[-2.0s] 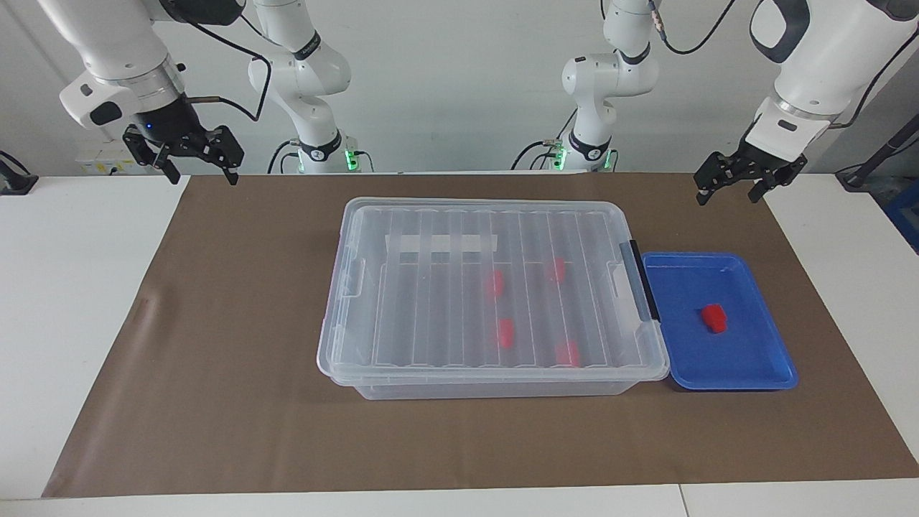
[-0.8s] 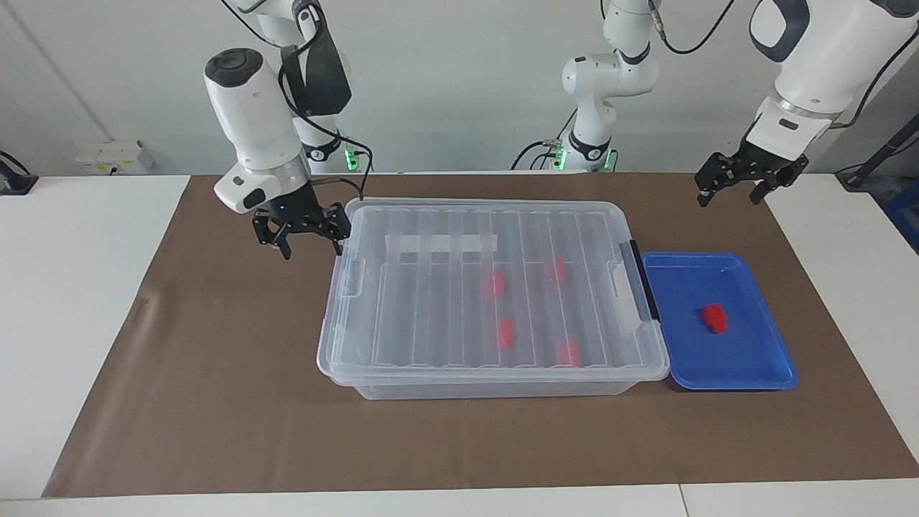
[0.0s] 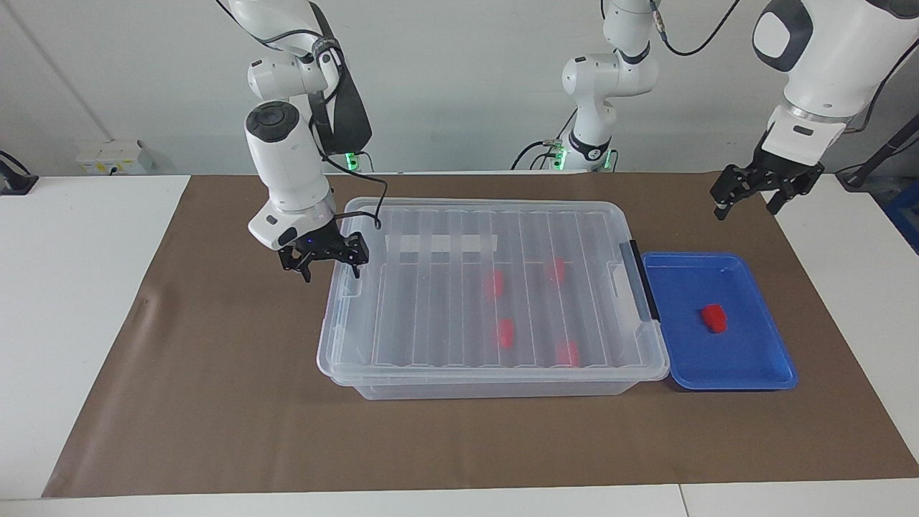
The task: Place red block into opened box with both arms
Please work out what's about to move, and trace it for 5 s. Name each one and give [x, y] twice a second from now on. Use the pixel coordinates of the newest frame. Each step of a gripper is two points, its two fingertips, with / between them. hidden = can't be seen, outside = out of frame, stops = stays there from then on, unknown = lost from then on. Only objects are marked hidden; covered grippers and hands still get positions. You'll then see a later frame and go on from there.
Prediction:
clear plastic lid: [490, 286] [486, 286] [454, 287] [431, 287] [419, 287] [404, 286] [396, 286] [393, 286] stops
red block: [714, 317] [714, 317] [714, 317] [714, 317] [714, 317] [714, 317] [716, 315] [730, 285] [685, 271] [640, 288] [613, 297]
robot's left gripper: [725, 216]/[773, 210] [730, 258]/[773, 251] [705, 288]/[743, 282] [703, 305]/[740, 299] [699, 312]/[735, 306] [699, 318]/[727, 314] [706, 317]/[719, 314] [723, 279]/[736, 275] [664, 269]/[675, 263] [623, 285]/[632, 278] [601, 300]/[609, 293]
robot's right gripper: [309, 279]/[355, 276] [294, 281]/[340, 279] [261, 284]/[308, 285] [241, 281]/[288, 284] [231, 278]/[277, 282] [218, 276]/[265, 281] [208, 273]/[255, 278] [206, 272]/[254, 278] [206, 272]/[253, 277] [199, 270]/[247, 276] [193, 264]/[242, 271]

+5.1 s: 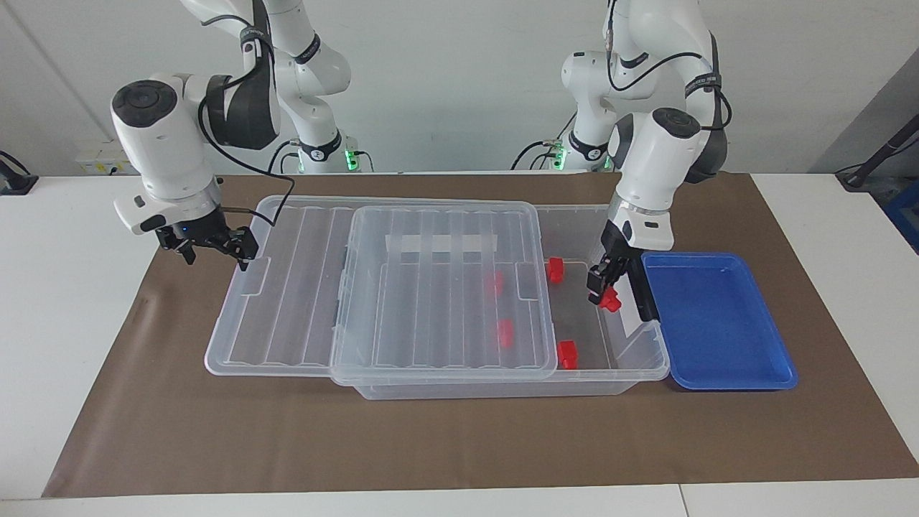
red block: [609, 299] [593, 309] [584, 319] [579, 322] stops
robot's left gripper: [596, 301]/[605, 294] [581, 313]/[589, 306] [573, 324]/[583, 318] [570, 324]/[582, 319] [566, 323]/[578, 319] [562, 324]/[584, 316] [561, 325]/[590, 310] [568, 327]/[591, 304] [589, 311]/[602, 283] [606, 287]/[614, 256] [662, 260]/[676, 230]
robot's right gripper: [194, 260]/[243, 266] [191, 209]/[242, 213] [188, 185]/[240, 190] [189, 186]/[241, 191] [188, 186]/[240, 191] [187, 186]/[239, 191] [187, 186]/[239, 191] [187, 186]/[239, 191] [187, 186]/[239, 191] [185, 189]/[237, 194] [176, 216]/[228, 219]

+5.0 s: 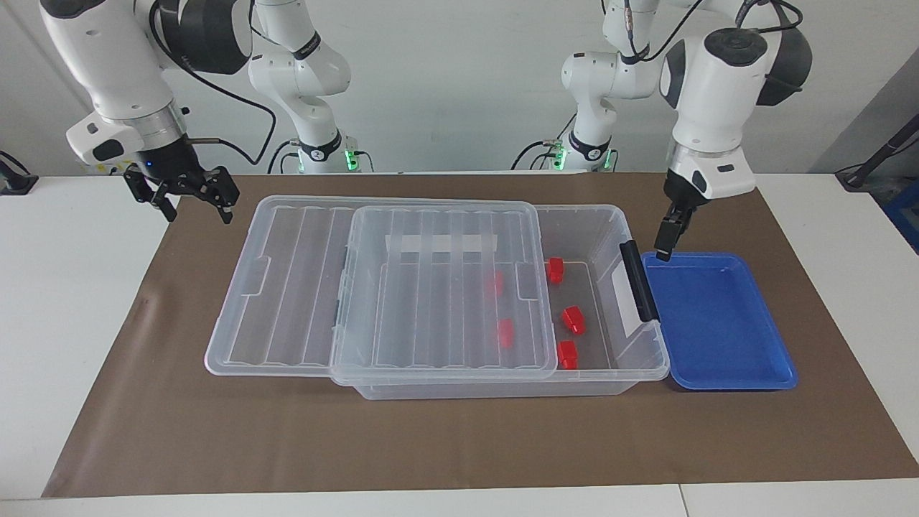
clear plastic lid: [386, 284] [386, 284] [386, 284] [386, 284] [388, 284] [404, 284] [428, 284] [451, 284] [471, 284] [484, 286] [485, 286]
robot's left gripper: [666, 257]/[683, 228] [715, 203]/[758, 187] [722, 167]/[771, 165] [710, 176]/[759, 174] [696, 188]/[742, 183] [698, 182]/[745, 178] [697, 181]/[745, 177] [696, 181]/[743, 177] [693, 184]/[741, 182] stops
robot's right gripper: [173, 219]/[226, 221] [178, 264]/[197, 263] [209, 290]/[210, 290] [223, 291]/[223, 291] [230, 291]/[230, 291] [249, 291]/[249, 291] [276, 290]/[276, 290] [296, 289]/[296, 289] [314, 287]/[315, 287] [326, 285]/[326, 285] [327, 285]/[327, 285]

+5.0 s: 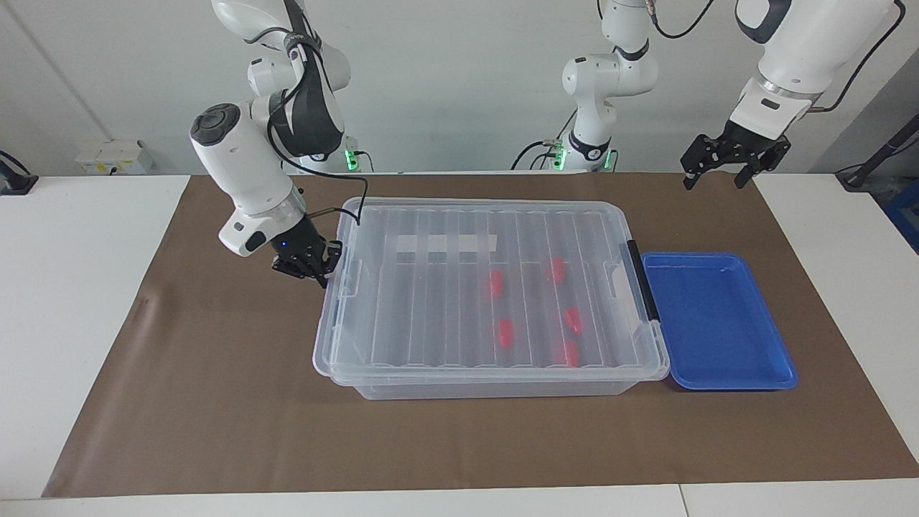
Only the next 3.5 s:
robot's right gripper: [327, 285]/[327, 285] [321, 285]/[324, 284] [249, 259]/[289, 255] [211, 200]/[262, 201] [187, 186]/[239, 186] stops

